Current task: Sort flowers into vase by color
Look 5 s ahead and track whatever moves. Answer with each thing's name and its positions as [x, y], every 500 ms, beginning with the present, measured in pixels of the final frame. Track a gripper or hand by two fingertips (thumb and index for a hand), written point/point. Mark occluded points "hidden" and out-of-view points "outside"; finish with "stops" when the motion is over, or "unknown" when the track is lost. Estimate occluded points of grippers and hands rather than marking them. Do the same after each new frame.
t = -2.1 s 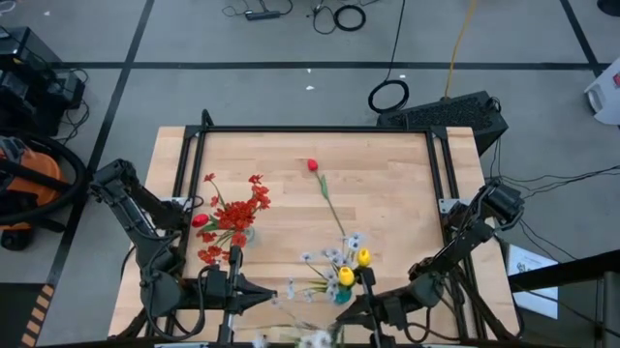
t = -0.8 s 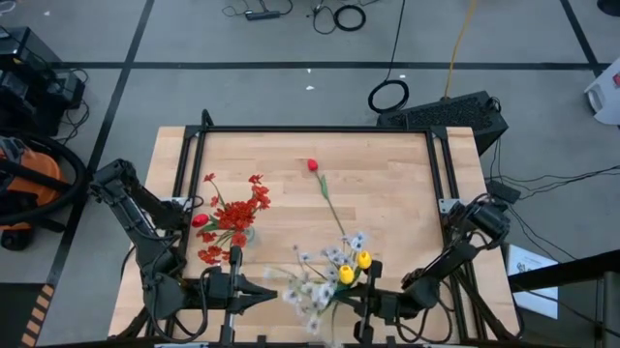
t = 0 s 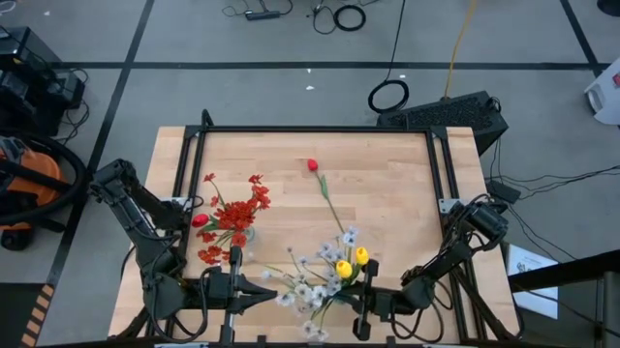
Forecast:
white flower sprig: [305, 295] [305, 295] [309, 293] [313, 289] [316, 284] stops
robot's left gripper: [277, 295]/[277, 295] [277, 295]/[277, 295] [277, 295]/[277, 295] [277, 294]/[277, 294] [280, 290]/[280, 290] [265, 281]/[265, 281] [251, 271]/[251, 271] [240, 261]/[240, 261] [235, 224]/[235, 224] [237, 201]/[237, 201] [237, 193]/[237, 193]
robot's right gripper: [332, 292]/[332, 292] [337, 294]/[337, 294] [339, 296]/[339, 294] [347, 300]/[348, 294] [357, 303]/[358, 297] [378, 303]/[379, 299] [385, 288]/[385, 288] [381, 225]/[381, 225] [341, 184]/[341, 184] [328, 146]/[328, 146] [336, 166]/[336, 166]

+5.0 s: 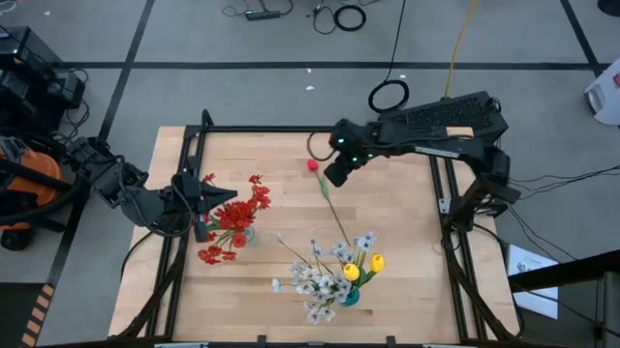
robot's left gripper: [237, 193]/[237, 193] [225, 184]/[225, 184] [202, 174]/[202, 174] [199, 165]/[199, 165] [206, 168]/[206, 168] [219, 185]/[219, 185] [234, 206]/[234, 206] [241, 205]/[241, 205] stops
robot's right gripper: [336, 166]/[336, 166] [331, 182]/[335, 179] [323, 181]/[331, 176] [318, 194]/[326, 190] [316, 194]/[325, 190] [315, 194]/[324, 191] [314, 194]/[322, 190] [313, 194]/[321, 190] [313, 194]/[321, 191] [317, 193]/[322, 191] [327, 190]/[328, 190]

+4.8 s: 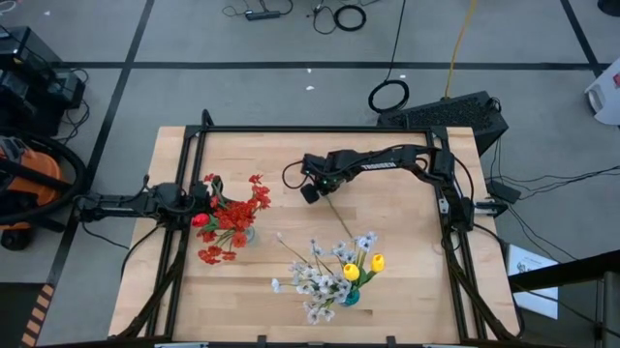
red tulip: [325, 193] [327, 191] [321, 188] [314, 184] [303, 187] [284, 199] [266, 212] [254, 217] [250, 217] stops
person's hand: outside outside outside outside outside outside outside outside [143, 100]/[146, 106] [188, 50]/[191, 55] [233, 1]/[236, 4]
robot's right gripper: [324, 190]/[324, 190] [328, 191]/[328, 190] [312, 184]/[312, 184] [310, 176]/[310, 176] [301, 191]/[301, 191] [292, 199]/[292, 199] [265, 212]/[265, 212] [249, 214]/[249, 214] stops

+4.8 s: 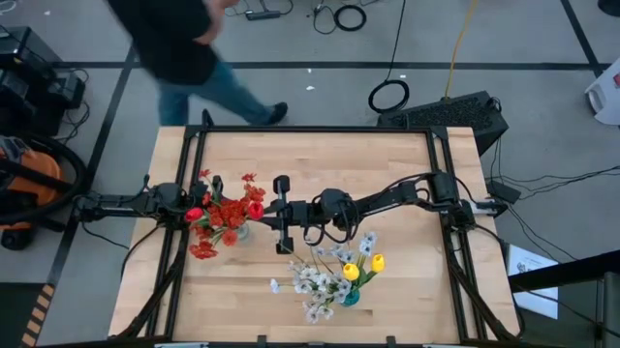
red tulip: [251, 217] [247, 215] [245, 214] [246, 213] [245, 212] [237, 214] [231, 216] [231, 221] [234, 223] [239, 223] [240, 223]
person's hand: [233, 1]/[236, 4] outside outside outside [530, 38]/[526, 47] [597, 72]/[593, 78] outside outside outside outside outside
robot's right gripper: [248, 214]/[248, 214] [243, 212]/[243, 212] [243, 211]/[243, 211] [243, 211]/[243, 211] [243, 210]/[243, 210] [234, 214]/[234, 214] [232, 215]/[232, 215] [235, 221]/[235, 221] [236, 223]/[236, 220] [248, 223]/[248, 214] [286, 225]/[285, 220]

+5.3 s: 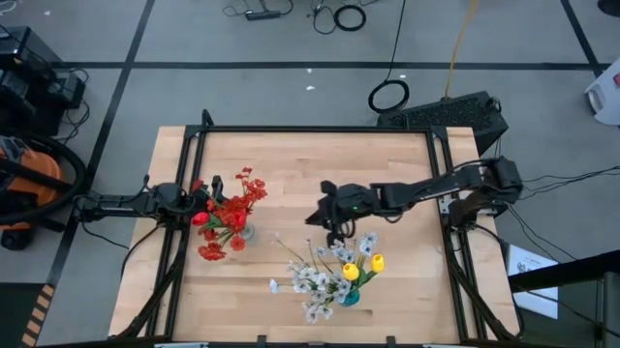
robot's right gripper: [304, 223]/[304, 222] [319, 214]/[319, 214] [325, 218]/[325, 218] [353, 205]/[353, 205] [375, 200]/[375, 200] [385, 198]/[385, 198] [387, 208]/[387, 208] stops

